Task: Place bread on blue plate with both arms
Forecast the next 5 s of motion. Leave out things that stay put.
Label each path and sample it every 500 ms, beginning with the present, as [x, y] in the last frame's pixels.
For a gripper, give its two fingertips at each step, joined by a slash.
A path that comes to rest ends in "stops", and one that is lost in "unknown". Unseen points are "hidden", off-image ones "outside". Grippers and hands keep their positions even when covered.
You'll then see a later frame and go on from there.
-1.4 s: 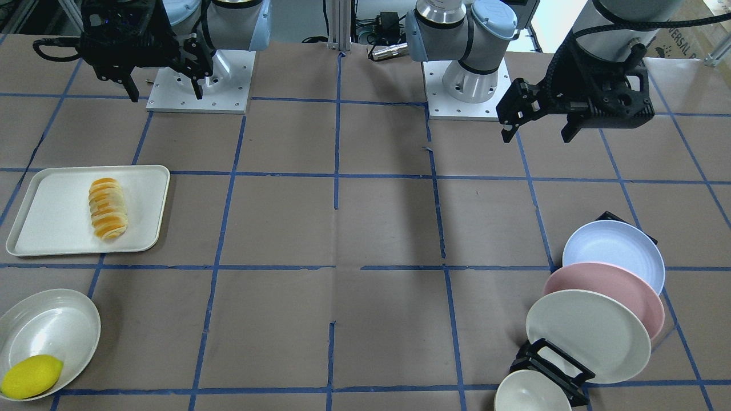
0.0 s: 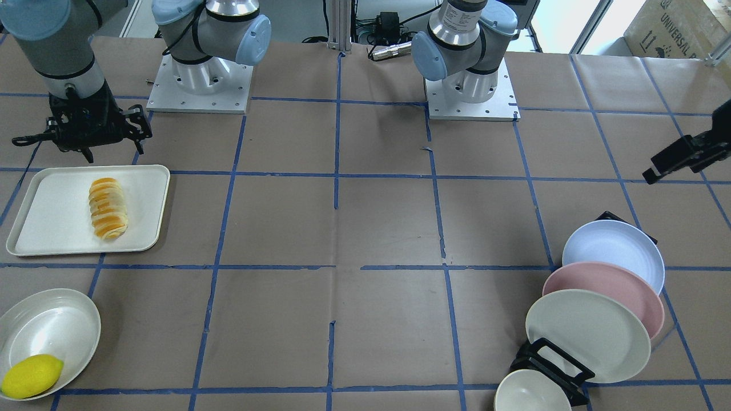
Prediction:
striped golden bread: [107, 208] [107, 208] [107, 208] [105, 196] [94, 153] [83, 110] [129, 74] [183, 44] [205, 42] [214, 56] [220, 70]
light blue plate: [613, 260] [613, 260] [613, 260] [613, 260] [613, 260] [613, 260] [626, 247] [637, 228] [614, 199] [522, 207] [438, 218]
robot's left gripper: [689, 166]/[646, 176] [730, 200]/[694, 207] [706, 239]/[676, 239] [678, 267]/[652, 267] [662, 273]/[640, 272] [650, 277]/[646, 277] [667, 272]/[665, 272] [684, 235]/[682, 235] [649, 200]/[646, 200] [560, 200]/[556, 200] [472, 239]/[468, 238]
robot's right gripper: [140, 152]/[93, 159] [137, 185]/[96, 194] [124, 207]/[85, 217] [128, 211]/[93, 221] [109, 198]/[91, 202] [84, 129]/[76, 130] [127, 63]/[120, 63] [193, 52]/[187, 53] [207, 55]/[200, 56] [210, 63]/[203, 63] [226, 77]/[219, 77]

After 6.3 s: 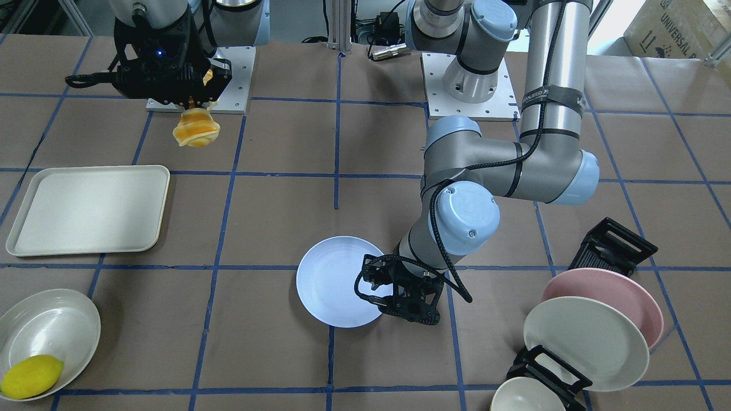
striped golden bread: [200, 111] [239, 153] [278, 195] [314, 233] [340, 261] [358, 278] stops
robot's left gripper: [398, 292]/[378, 287] [484, 272]/[437, 267] [541, 224]/[490, 224] [554, 193]/[500, 193] [554, 162]/[498, 160] [540, 159]/[484, 154] [532, 159]/[477, 152] [546, 153]/[490, 148] [556, 145]/[499, 143] stops
robot's right gripper: [204, 118]/[197, 118] [230, 169]/[224, 169] [283, 215]/[277, 215] [320, 240]/[315, 240] [357, 282]/[352, 281] [359, 283]/[354, 283] [353, 278]/[348, 278] [363, 276]/[329, 275] [353, 262]/[306, 261] [274, 209]/[216, 209] [201, 155]/[137, 149]

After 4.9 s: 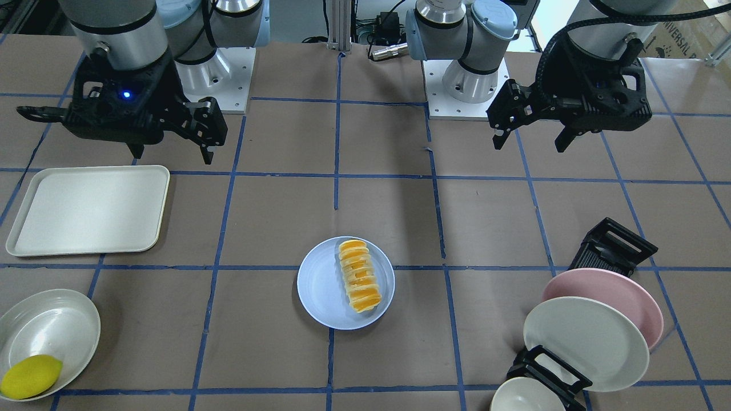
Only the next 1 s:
robot's right gripper: [210, 160]/[146, 154] [202, 125]/[141, 120] [213, 121]/[153, 119]

